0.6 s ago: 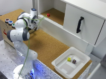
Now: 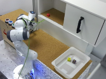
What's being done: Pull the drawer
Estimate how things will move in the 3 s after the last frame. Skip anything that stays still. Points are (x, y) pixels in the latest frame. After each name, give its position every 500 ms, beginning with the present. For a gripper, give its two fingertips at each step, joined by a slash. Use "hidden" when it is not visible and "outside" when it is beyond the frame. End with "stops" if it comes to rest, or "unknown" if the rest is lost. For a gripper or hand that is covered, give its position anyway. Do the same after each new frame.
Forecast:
wooden drawer with black handle: (24, 30) (24, 30) (24, 30) (24, 30) (24, 30) (26, 31) (29, 33)
gripper: (32, 30)/(27, 27) (32, 32)/(28, 28) (32, 32)/(29, 28) (32, 30)/(30, 29) (31, 30)/(31, 29) (33, 31)/(32, 30) (36, 33)/(35, 32)

